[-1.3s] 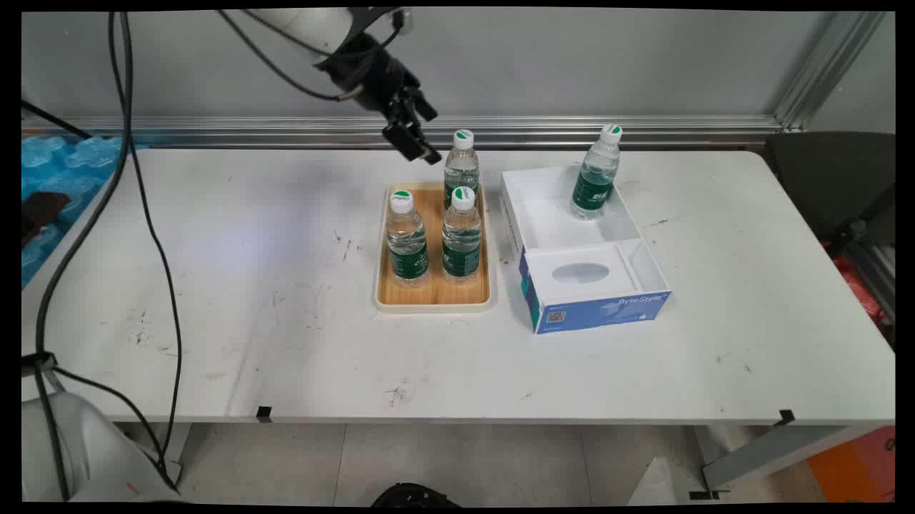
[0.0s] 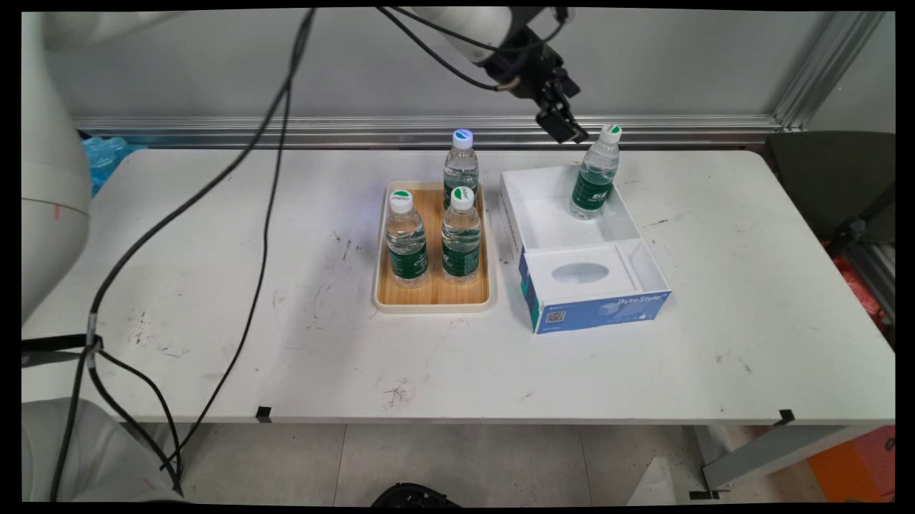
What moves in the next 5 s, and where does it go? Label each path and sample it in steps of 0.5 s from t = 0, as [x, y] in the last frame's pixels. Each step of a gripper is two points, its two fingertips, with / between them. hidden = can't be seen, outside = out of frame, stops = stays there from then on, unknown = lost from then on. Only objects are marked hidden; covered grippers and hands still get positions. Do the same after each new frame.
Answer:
water bottle with green label: [596, 173] [596, 173] [596, 173] [595, 169] [587, 151] [579, 132] [562, 110] [513, 86] [453, 91] [413, 111] [401, 131]
black two-finger gripper: [583, 138]/[576, 91] [595, 152]/[588, 110] [605, 163]/[598, 127] [609, 163]/[602, 135] [603, 144]/[596, 119] [597, 125]/[589, 102] [581, 102]/[573, 81] [530, 77]/[523, 55] [468, 84]/[463, 60] [426, 107]/[424, 83] [412, 127]/[412, 103]

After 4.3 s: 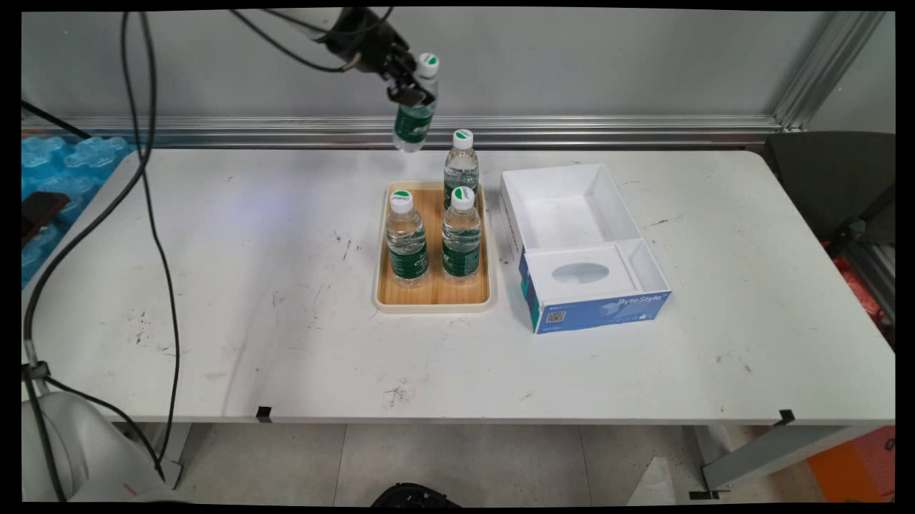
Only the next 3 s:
water bottle with green label: [417, 104] [405, 124] [392, 145] [399, 161] [409, 171] [413, 176] [414, 181]
black two-finger gripper: [430, 100]/[427, 76] [416, 120]/[415, 96] [403, 140]/[404, 117] [408, 157]/[410, 134] [417, 167]/[418, 145] [420, 173]/[421, 150] [422, 177]/[423, 154]

